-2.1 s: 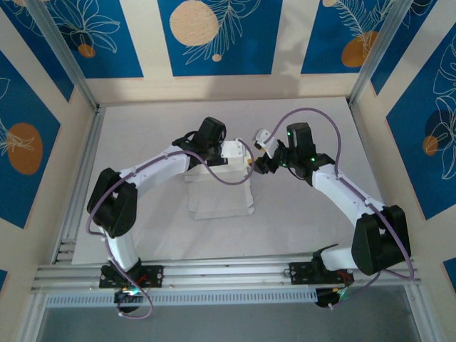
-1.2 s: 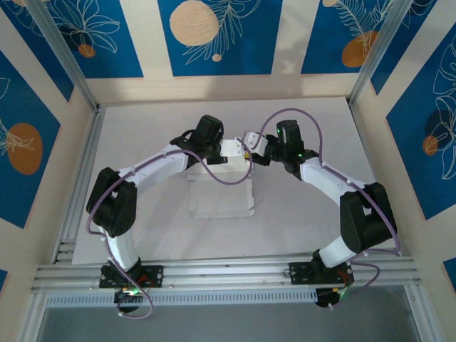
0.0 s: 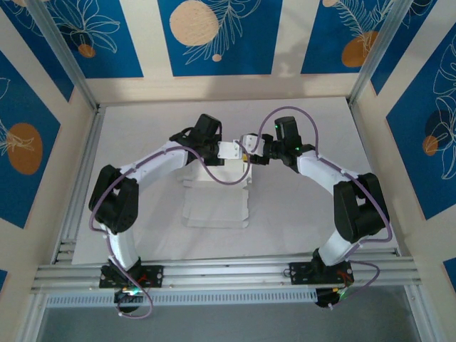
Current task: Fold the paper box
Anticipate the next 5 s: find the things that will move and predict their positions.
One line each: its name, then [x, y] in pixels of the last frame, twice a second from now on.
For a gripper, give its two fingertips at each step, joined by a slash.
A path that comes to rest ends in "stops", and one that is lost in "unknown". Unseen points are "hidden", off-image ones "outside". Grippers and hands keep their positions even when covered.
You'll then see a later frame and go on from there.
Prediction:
white and blue paper box: [216, 189] [215, 185] [214, 186] [213, 186] [216, 182] [218, 182] [220, 178] [224, 172] [227, 167] stops
robot's left gripper: [228, 153]/[228, 153] [226, 151]/[226, 151] [225, 143]/[224, 155] [218, 134]/[219, 150] [201, 130]/[203, 148] [199, 137]/[201, 152] [202, 145]/[202, 147] [204, 149]/[204, 149] [207, 140]/[207, 140] stops
robot's right gripper: [241, 156]/[243, 143] [241, 150]/[241, 149] [241, 151]/[241, 150] [241, 151]/[241, 150] [244, 148]/[244, 147] [245, 147]/[245, 147] [245, 148]/[245, 147] [243, 147]/[245, 139] [265, 135]/[265, 134] [258, 131]/[264, 138] [247, 141]/[253, 153]

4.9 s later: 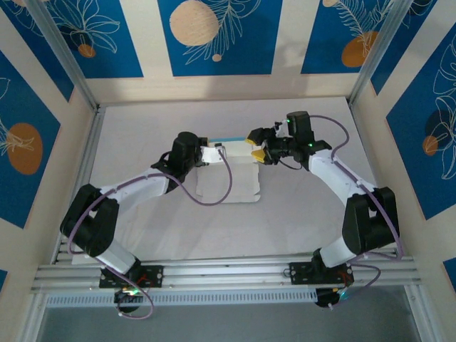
white and blue paper box: [229, 170] [229, 169] [231, 170] [233, 169] [234, 168] [232, 171] [226, 179] [221, 175] [222, 169] [227, 165] [232, 162]
robot's left gripper: [208, 141]/[208, 141] [208, 141]/[208, 141] [210, 142]/[210, 142] [217, 142]/[217, 142] [221, 144]/[221, 144] [221, 144]/[221, 144] [219, 145]/[219, 145] [218, 141]/[218, 141] [218, 140]/[218, 140] [217, 142]/[217, 142] [217, 148]/[217, 148]
robot's right gripper: [246, 140]/[252, 152] [257, 136]/[261, 143] [254, 144]/[254, 144] [256, 151]/[258, 153] [274, 139]/[274, 139] [273, 148]/[274, 148] [261, 160]/[261, 159] [254, 170]/[256, 168] [254, 170]/[257, 169] [252, 164]/[258, 160] [254, 149]/[261, 144]

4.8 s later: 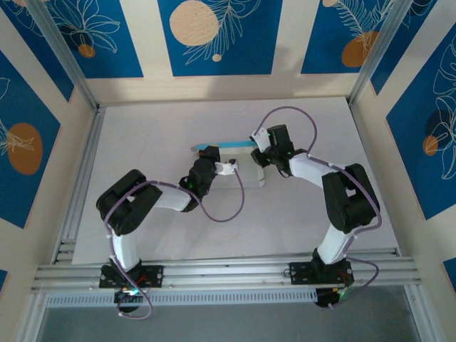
white and blue paper box: [231, 164] [233, 159] [231, 153] [230, 147] [228, 140] [233, 149] [236, 154] [236, 155] [237, 156] [239, 160] [241, 162]
robot's left gripper: [217, 146]/[217, 146] [219, 146]/[219, 146] [219, 141]/[219, 141] [219, 134]/[219, 134] [218, 135]/[218, 135] [217, 137]/[217, 137] [220, 143]/[220, 143] [220, 144]/[220, 144] [220, 142]/[220, 142] [222, 140]/[222, 140] [228, 140]/[228, 140]
robot's right gripper: [255, 154]/[260, 150] [254, 147]/[261, 139] [255, 145]/[262, 134] [255, 140]/[264, 129] [257, 135]/[266, 125] [273, 123]/[274, 123] [265, 156]/[266, 157] [250, 159]/[250, 159] [256, 170]/[256, 171] [260, 184]/[261, 184] [263, 184]/[263, 185]

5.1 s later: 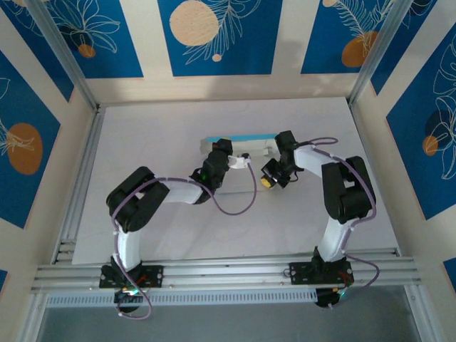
white and blue paper box: [241, 162] [242, 162] [242, 162] [241, 162] [241, 163] [244, 164] [243, 163] [241, 160] [238, 152] [240, 158] [241, 159]
robot's left gripper: [228, 139]/[228, 139] [228, 141]/[228, 141] [228, 142]/[228, 142] [227, 144]/[227, 144] [226, 145]/[226, 145] [229, 145]/[229, 145] [228, 146]/[228, 146] [227, 147]/[227, 147] [227, 149]/[227, 149] [228, 141]/[228, 141] [227, 146]/[227, 146]
robot's right gripper: [264, 183]/[265, 183] [269, 135]/[278, 143] [267, 132]/[277, 139] [262, 132]/[272, 140] [263, 133]/[273, 140] [267, 127]/[278, 134] [252, 134]/[261, 140] [255, 136]/[256, 139] [254, 137]/[256, 140] [263, 134]/[265, 139] [266, 135]/[266, 136]

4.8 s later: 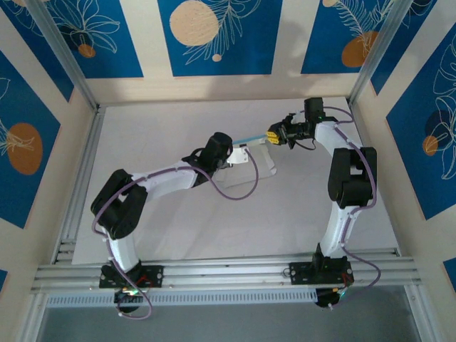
white and blue paper box: [241, 159] [241, 159] [241, 159] [241, 157] [242, 153] [245, 151] [244, 149] stops
robot's left gripper: [228, 145]/[228, 145] [228, 146]/[228, 146] [228, 145]/[228, 145] [227, 140]/[227, 140] [229, 134]/[229, 134] [234, 135]/[234, 135] [233, 133]/[233, 133] stops
robot's right gripper: [266, 134]/[267, 137] [266, 137]/[267, 138] [267, 131]/[272, 142] [279, 126]/[287, 135] [281, 123]/[290, 130] [276, 126]/[281, 135] [271, 127]/[275, 134] [267, 125]/[270, 135] [267, 127]/[269, 141] [268, 132]/[268, 138] [262, 128]/[262, 133]

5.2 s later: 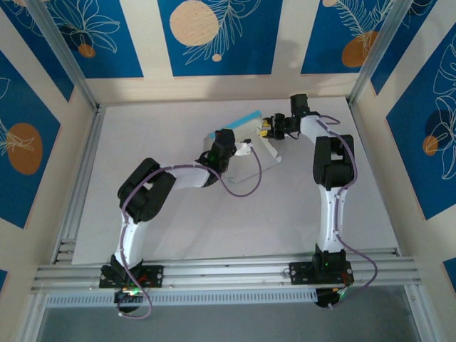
white and blue paper box: [241, 148] [248, 155] [250, 160] [251, 164] [251, 169] [251, 175] [251, 179] stops
robot's left gripper: [230, 131]/[230, 131] [229, 132]/[229, 132] [230, 138]/[230, 138] [233, 137]/[233, 137] [236, 139]/[236, 139] [234, 141]/[234, 141] [233, 145]/[233, 145] stops
robot's right gripper: [258, 127]/[258, 133] [263, 131]/[265, 142] [276, 124]/[287, 129] [278, 135]/[292, 135] [278, 147]/[291, 146] [283, 155]/[285, 154] [280, 154]/[291, 154] [281, 156]/[286, 156] [276, 155]/[276, 155] [264, 163]/[264, 163] [260, 165]/[265, 164]

